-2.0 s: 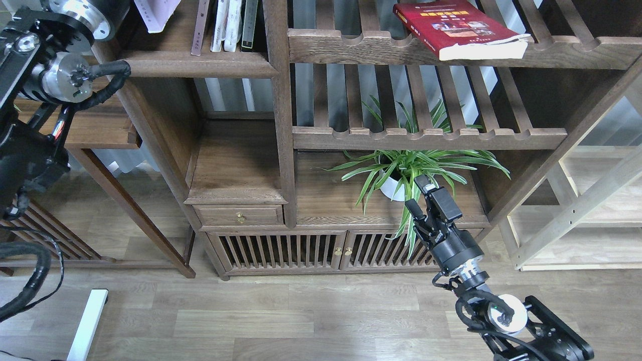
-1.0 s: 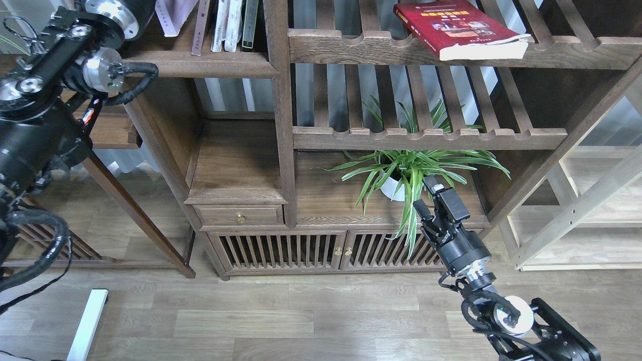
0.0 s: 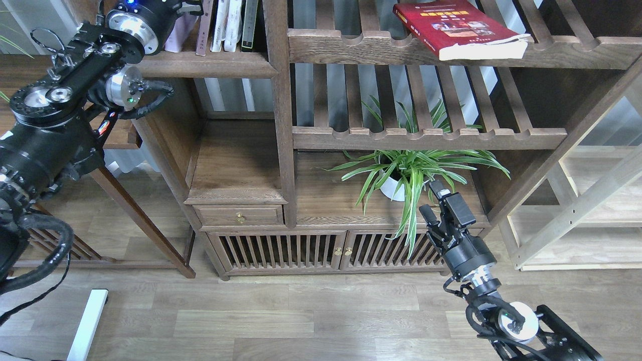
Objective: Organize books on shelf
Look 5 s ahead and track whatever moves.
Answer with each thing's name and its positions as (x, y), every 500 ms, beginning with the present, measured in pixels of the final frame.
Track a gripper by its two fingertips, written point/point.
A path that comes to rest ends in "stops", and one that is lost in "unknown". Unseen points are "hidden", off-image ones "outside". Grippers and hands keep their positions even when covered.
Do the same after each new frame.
robot's left gripper: outside outside outside outside outside outside (289, 52)/(324, 106) (300, 102)/(325, 150) (294, 117)/(319, 163) (290, 124)/(314, 169) (289, 130)/(313, 175)
robot's right gripper: (444, 191)/(407, 203) (445, 192)/(408, 204) (455, 191)/(417, 203) (467, 189)/(428, 199) (473, 184)/(434, 191) (503, 159)/(462, 162) (531, 112)/(485, 117) (528, 61)/(480, 65) (496, 55)/(450, 66) (483, 43)/(441, 55) (484, 33)/(453, 42)

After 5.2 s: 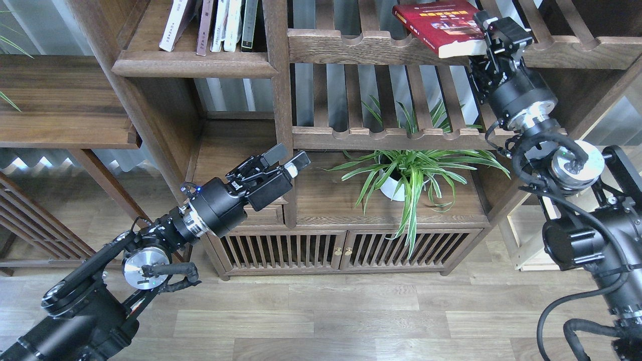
red book: (458, 27) (460, 20) (470, 13) (480, 35) (477, 67) (461, 76) (433, 83) (402, 89) (368, 90) (348, 100) (333, 116)
robot's left gripper: (289, 130)/(313, 175) (284, 126)/(310, 170) (274, 118)/(303, 161) (255, 85)/(294, 126) (276, 99)/(315, 137) (290, 106)/(329, 141) (298, 115)/(336, 150) (296, 113)/(334, 148) (291, 105)/(330, 138) (295, 105)/(334, 138) (286, 96)/(325, 130)
robot's right gripper: (480, 32)/(456, 40) (465, 33)/(462, 34) (478, 33)/(477, 33) (493, 39)/(492, 39) (488, 86)/(488, 86) (462, 109)/(462, 109) (429, 119)/(429, 119) (403, 114)/(403, 114) (374, 117)/(374, 117) (357, 128)/(357, 128) (346, 140)/(346, 140)

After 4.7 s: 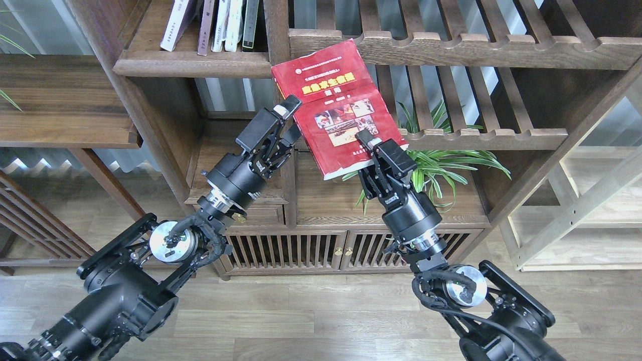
red book: (339, 108) (327, 124) (315, 128) (308, 132) (309, 132) (308, 132) (308, 132) (288, 121) (263, 96) (245, 57) (227, 15)
robot's left gripper: (289, 98)/(329, 132) (287, 101)/(324, 136) (285, 106)/(320, 141) (289, 107)/(319, 137) (305, 121)/(315, 132) (312, 132)/(313, 133) (311, 134)/(312, 135) (290, 119)/(291, 121) (262, 100)/(262, 100) (253, 47)/(253, 47) outside
robot's right gripper: (351, 135)/(351, 135) (341, 144)/(341, 144) (328, 147)/(327, 147) (319, 153)/(319, 153) (319, 153)/(319, 153) (323, 150)/(316, 154) (336, 136)/(311, 149) (390, 118)/(359, 128) (422, 120)/(391, 131) (439, 131)/(408, 143) (441, 139)/(411, 152)

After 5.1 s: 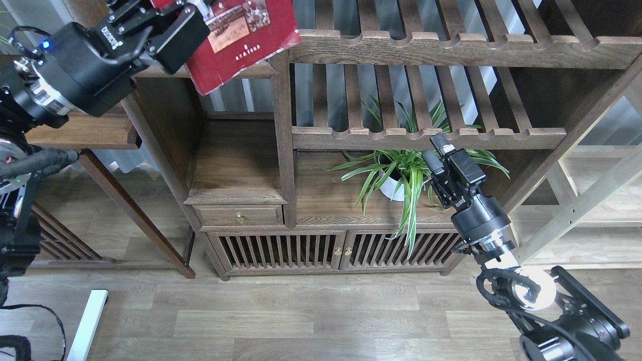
red book: (223, 5) (168, 4) (132, 2) (100, 3) hidden hidden hidden (161, 3) (163, 7) (160, 9) (154, 11)
robot's right gripper: (442, 139)/(412, 152) (454, 144)/(421, 159) (458, 149)/(425, 164) (447, 153)/(415, 167) (437, 167)/(404, 182) (428, 170)/(395, 185) (431, 173)/(399, 188) (434, 177)/(402, 192) (434, 181)/(403, 196) stops

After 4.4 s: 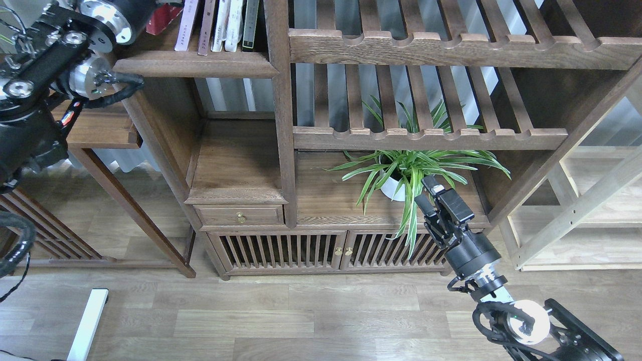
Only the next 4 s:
red book: (160, 9) (155, 11) (149, 13) (146, 19) (144, 19) (144, 19) hidden (144, 19) (144, 19)
robot's left gripper: outside outside outside outside outside outside outside outside/(315, 22) (313, 89)/(344, 133)
robot's right gripper: (436, 181)/(404, 196) (433, 182)/(402, 198) (434, 183)/(402, 199) (438, 190)/(407, 206) (464, 179)/(430, 193) (465, 180)/(429, 195) (470, 178)/(432, 192) (469, 162)/(430, 176) (463, 109)/(421, 125)

